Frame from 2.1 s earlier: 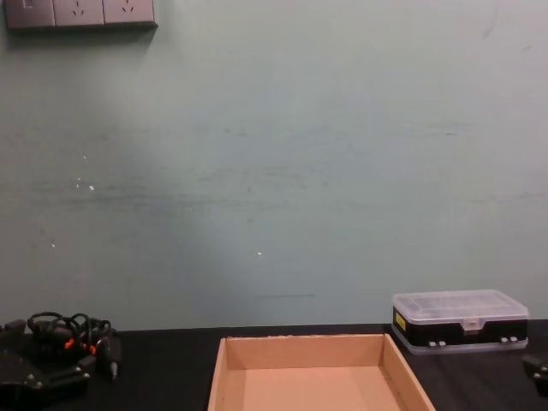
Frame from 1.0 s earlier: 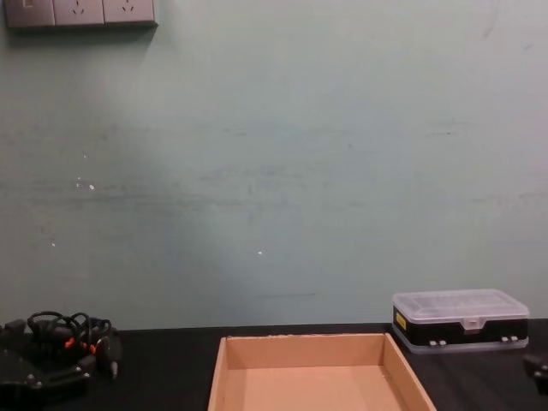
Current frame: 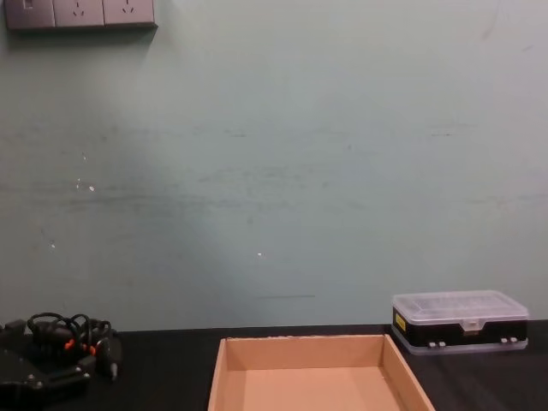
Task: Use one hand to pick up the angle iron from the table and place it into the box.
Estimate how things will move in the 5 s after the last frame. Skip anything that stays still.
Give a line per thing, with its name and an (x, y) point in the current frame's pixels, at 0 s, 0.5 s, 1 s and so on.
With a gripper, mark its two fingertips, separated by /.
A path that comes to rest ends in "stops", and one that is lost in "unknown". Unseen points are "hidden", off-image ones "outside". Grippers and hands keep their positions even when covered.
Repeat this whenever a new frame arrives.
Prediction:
silver angle bracket: hidden hidden hidden hidden hidden hidden hidden (467, 390) (433, 376) (378, 352) (363, 367)
robot's right gripper: outside outside outside outside outside outside outside (472, 407)/(503, 392) (385, 345)/(412, 332) (345, 339)/(369, 329) (333, 356)/(358, 347)

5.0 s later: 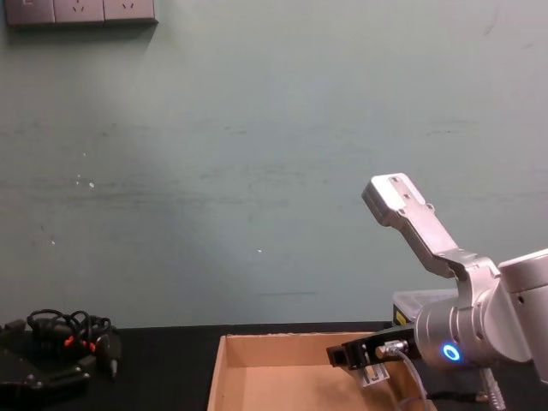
silver angle bracket: (363, 367) (361, 386) stops
robot's right gripper: (333, 356)/(358, 347) (325, 358)/(368, 343) (324, 355)/(379, 333) (356, 379)/(415, 342) outside/(447, 389) outside outside outside outside outside outside

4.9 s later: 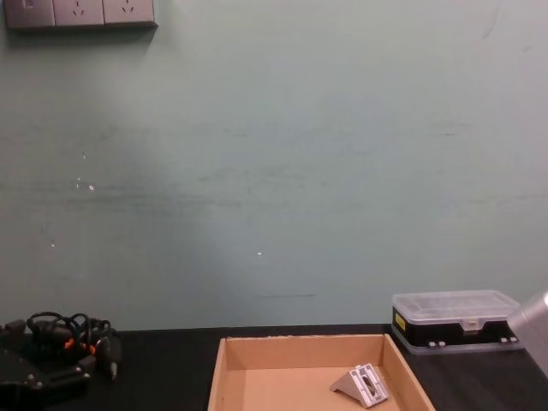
silver angle bracket: hidden hidden (381, 408) (352, 380) (327, 366) (308, 362) (299, 363) (292, 365) (285, 365) (277, 367) (280, 370)
robot's right gripper: outside outside outside (350, 358)/(358, 349) (332, 359)/(341, 354) (313, 358)/(321, 354) (305, 366)/(313, 364) (302, 358)/(311, 356) (288, 361)/(320, 355) (278, 364)/(332, 354) (278, 364)/(332, 352)

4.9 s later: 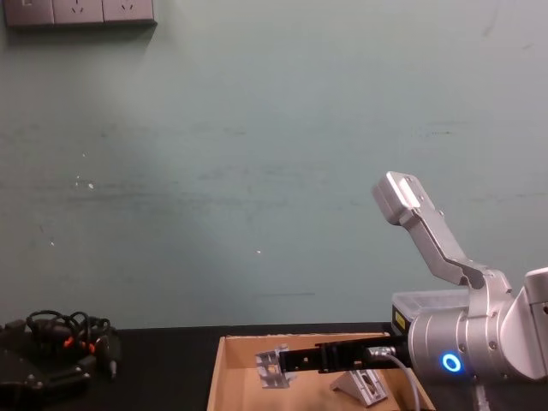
silver angle bracket: (276, 367) (297, 382) (289, 390) stops
robot's right gripper: (277, 364)/(332, 354) (304, 370)/(347, 319) (313, 356)/(346, 292) (310, 351)/(352, 287) (321, 369)/(373, 309) outside/(367, 375) outside outside outside outside outside

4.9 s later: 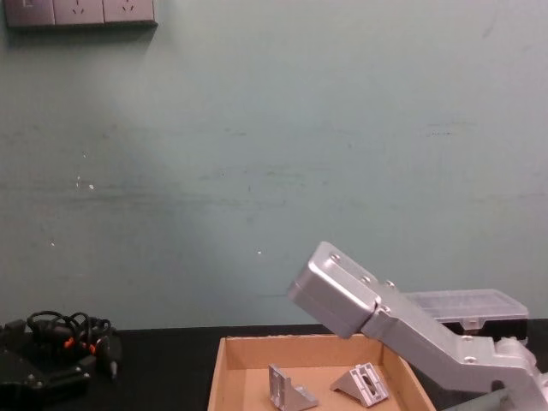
silver angle bracket: hidden hidden hidden hidden hidden (313, 362) (339, 379) (345, 394) (346, 400) (346, 404) (346, 408)
robot's right gripper: outside outside outside outside (245, 409)/(264, 378) (286, 349)/(306, 327) (314, 371)/(333, 353) (319, 390)/(339, 372) (314, 393)/(343, 367) (307, 400)/(351, 360) (331, 353)/(382, 318)

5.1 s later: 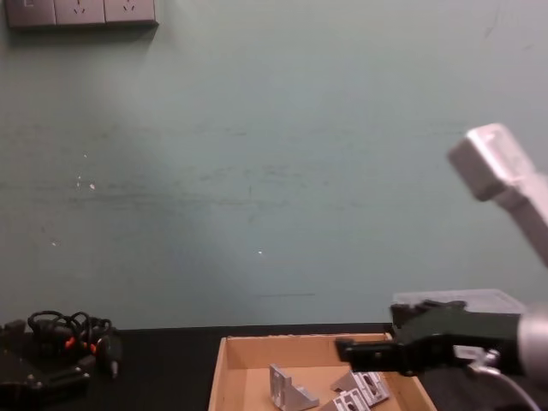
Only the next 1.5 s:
robot's right gripper: (341, 350)/(394, 315) (419, 346)/(484, 314) (423, 350)/(487, 319) (422, 351)/(486, 319)

